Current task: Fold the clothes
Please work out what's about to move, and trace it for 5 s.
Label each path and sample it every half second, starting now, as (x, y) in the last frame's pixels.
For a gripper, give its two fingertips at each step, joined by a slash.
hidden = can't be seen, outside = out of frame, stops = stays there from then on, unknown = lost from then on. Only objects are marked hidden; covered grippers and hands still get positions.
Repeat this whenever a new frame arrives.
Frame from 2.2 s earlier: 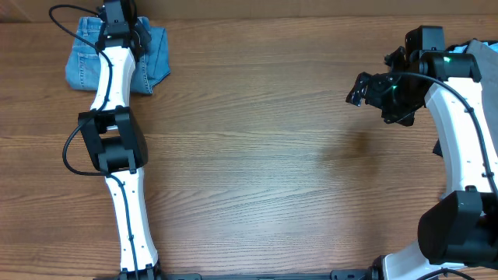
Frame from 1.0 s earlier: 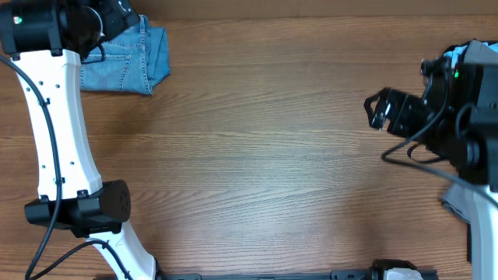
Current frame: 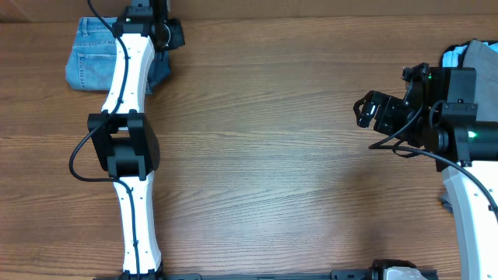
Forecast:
folded blue jeans: (117, 55) (117, 55) (117, 55) (117, 55) (106, 57) (92, 59) (86, 61) (86, 61) (86, 61) (87, 57) (89, 52)
robot's left gripper: (174, 38)/(175, 38) (180, 56)/(180, 56) (173, 57)/(173, 57) (160, 54)/(160, 54) (147, 54)/(147, 54) (133, 57)/(134, 57) (126, 61)/(137, 57) (99, 61)/(110, 57) (76, 99)/(76, 99) (82, 104)/(83, 104) (84, 94)/(84, 94)

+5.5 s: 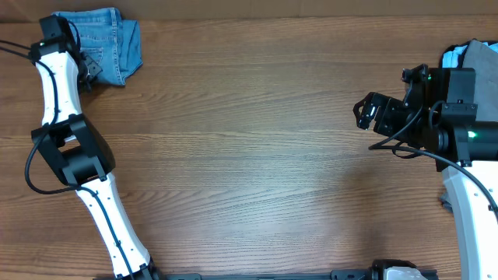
robot's left gripper: (87, 85)/(90, 83) (79, 94)/(98, 78) (77, 96)/(98, 80) (77, 62)/(107, 35) (143, 35)/(186, 19) (211, 55)/(253, 51) stops
robot's right gripper: (355, 110)/(392, 121) (355, 111)/(392, 123) (355, 111)/(392, 123) (354, 98)/(391, 108) (362, 118)/(397, 123) (372, 121)/(415, 128) (365, 117)/(406, 125) (357, 116)/(395, 124) (357, 115)/(395, 122) (344, 133)/(381, 130) (336, 157)/(372, 148)

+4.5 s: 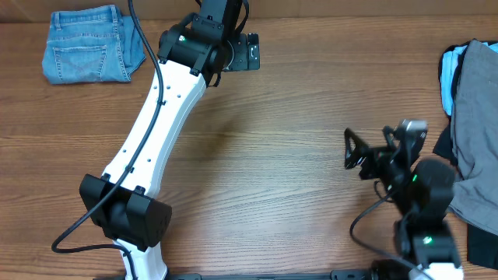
robot's left gripper: (208, 57)/(250, 53) (208, 57)/(250, 53) (208, 57)/(250, 53) (208, 57)/(250, 53) (208, 57)/(250, 53) (208, 57)/(250, 54) (204, 68)/(246, 66) (182, 67)/(227, 73) (141, 102)/(186, 99) (124, 145)/(167, 140) (115, 159)/(157, 154)
robot's right gripper: (344, 133)/(381, 130) (336, 157)/(372, 148) (340, 165)/(377, 156) (343, 164)/(382, 154) stops

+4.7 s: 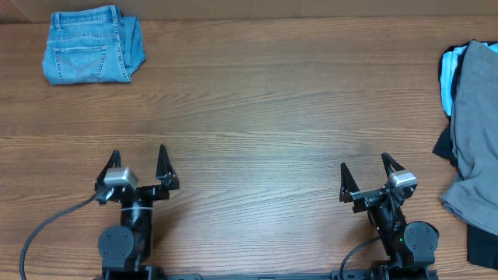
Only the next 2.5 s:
robot's left gripper: (120, 151)/(162, 146) (120, 161)/(162, 157) (129, 166)/(170, 164) stops

